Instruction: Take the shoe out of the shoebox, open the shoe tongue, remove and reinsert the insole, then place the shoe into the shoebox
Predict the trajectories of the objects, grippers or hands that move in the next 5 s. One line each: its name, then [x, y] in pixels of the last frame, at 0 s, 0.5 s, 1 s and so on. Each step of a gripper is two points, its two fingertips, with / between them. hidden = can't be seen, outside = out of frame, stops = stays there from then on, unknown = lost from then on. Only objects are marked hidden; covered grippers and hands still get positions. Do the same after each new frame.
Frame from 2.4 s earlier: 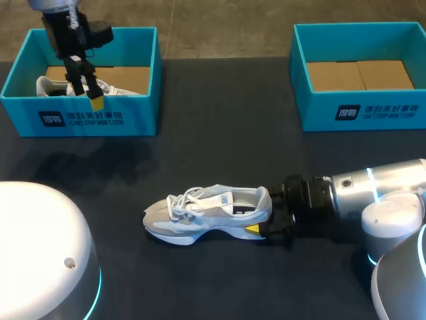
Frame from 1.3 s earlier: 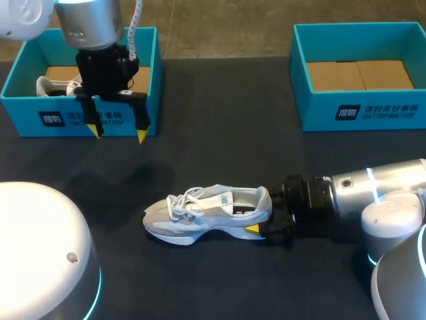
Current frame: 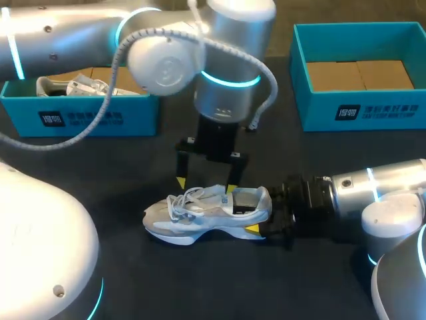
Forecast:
robot's left gripper: [186, 185]/[225, 190] [199, 195]/[235, 199] [198, 202]/[232, 208] [194, 205]/[226, 211] [194, 204]/[222, 209] [196, 203]/[218, 207] [197, 198]/[213, 201] [204, 200]/[206, 200] [177, 208]/[179, 208] [154, 212]/[156, 212] [145, 217]/[156, 217]

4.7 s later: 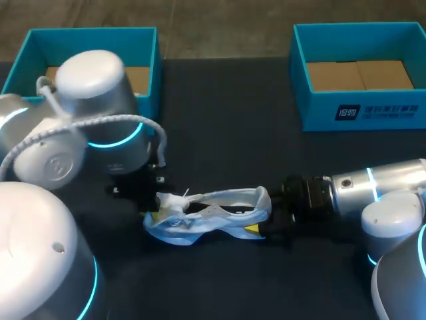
robot's left gripper: [152, 215]/[154, 215] [140, 215]/[154, 213] [138, 192]/[152, 195] [155, 166]/[155, 167] [176, 173]/[176, 173] [185, 168]/[185, 169] [211, 175]/[211, 175] [223, 187]/[223, 187] [229, 200]/[229, 200] [228, 210]/[228, 211] [214, 218]/[214, 218]

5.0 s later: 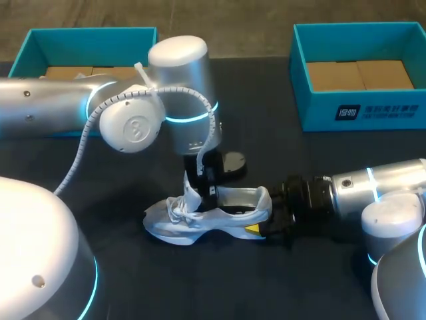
robot's left gripper: [214, 218]/[214, 218] [210, 222]/[210, 223] [211, 217]/[211, 228] [213, 214]/[213, 226] [217, 211]/[216, 224] [213, 206]/[213, 214] [216, 202]/[216, 202] [213, 203]/[213, 203] [216, 213]/[216, 215] [219, 215]/[219, 222] [220, 216]/[219, 225]

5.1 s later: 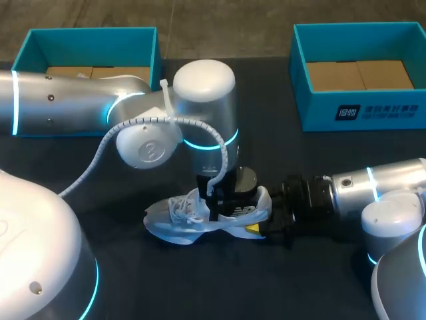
blue and black insole: [209, 214] [209, 214] [209, 212] [209, 210] [208, 207] [208, 203] [211, 207] stops
robot's left gripper: [220, 215]/[219, 225] [217, 214]/[217, 216] [219, 209]/[219, 210] [215, 203]/[215, 203] [214, 199]/[214, 200] [209, 196]/[208, 197] [219, 191]/[215, 203] [227, 190]/[225, 204] [232, 192]/[232, 209] [241, 196]/[242, 214] [244, 197]/[245, 212]

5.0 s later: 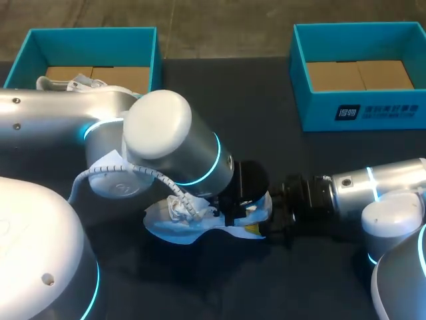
blue and black insole: [212, 208] [212, 206] [214, 202] [219, 202] [221, 203] [222, 203] [222, 203] [222, 202] [225, 199] [236, 188] [252, 168]
robot's left gripper: [244, 197]/[245, 212] [243, 197]/[244, 199] [240, 187]/[241, 188] [247, 183]/[248, 185] [250, 184]/[253, 197] [247, 190]/[250, 202] [248, 190]/[251, 202] [249, 192]/[250, 194] [253, 184]/[254, 186] [264, 169]/[265, 171] [281, 151]/[281, 153]

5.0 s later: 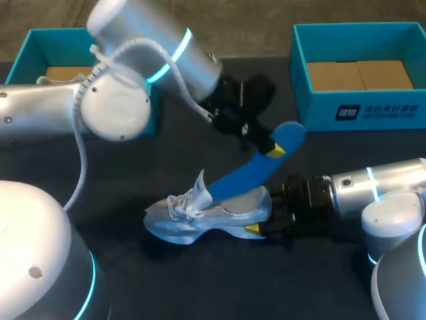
blue and black insole: [252, 168] [253, 155] [253, 143] [256, 125] [242, 118] [231, 111] [217, 111] [213, 113] stops
robot's left gripper: [281, 151]/[281, 153] [280, 126]/[280, 128] [274, 125]/[275, 127] [274, 104]/[274, 106] [255, 91]/[255, 92] [245, 77]/[245, 78] [223, 81]/[222, 83] [223, 85]/[223, 86] stops
robot's right gripper: [245, 228]/[245, 203] [245, 228]/[245, 203] [245, 228]/[245, 203] [245, 228]/[245, 203] [245, 228]/[245, 203] [245, 228]/[245, 203] [245, 228]/[245, 203] [247, 228]/[247, 200] [259, 225]/[258, 194] [264, 222]/[261, 189] [259, 214]/[258, 182]

